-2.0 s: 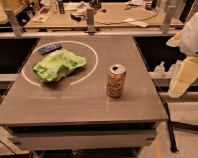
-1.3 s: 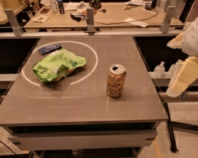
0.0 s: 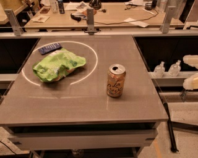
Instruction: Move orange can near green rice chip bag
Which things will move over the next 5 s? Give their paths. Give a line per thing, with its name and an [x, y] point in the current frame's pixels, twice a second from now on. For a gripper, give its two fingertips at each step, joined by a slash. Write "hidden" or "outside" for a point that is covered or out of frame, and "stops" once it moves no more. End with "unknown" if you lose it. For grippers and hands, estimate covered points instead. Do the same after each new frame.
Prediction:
robot gripper: [184, 85]/[184, 59] [184, 82]/[182, 57] [175, 88]/[177, 61] [163, 96]/[170, 66] [151, 106]/[161, 70] [143, 109]/[152, 71] [132, 106]/[140, 70] [131, 106]/[140, 70] [127, 104]/[138, 70] [122, 101]/[134, 69] [118, 99]/[128, 65]

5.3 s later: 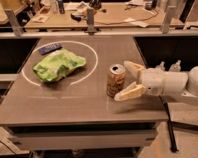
orange La Croix can: [116, 81] [116, 80] [115, 78] [111, 75] [105, 71] [97, 68] [90, 66] [83, 65] [78, 63] stops
robot gripper: [115, 98]/[125, 63] [110, 90]/[118, 66] [109, 84]/[114, 70] [105, 80]/[110, 66] [99, 77]/[104, 63] [91, 73]/[96, 60] [84, 71]/[88, 58] [76, 69]/[81, 56] [71, 67]/[75, 55] [70, 70]/[74, 54] [68, 72]/[74, 53]

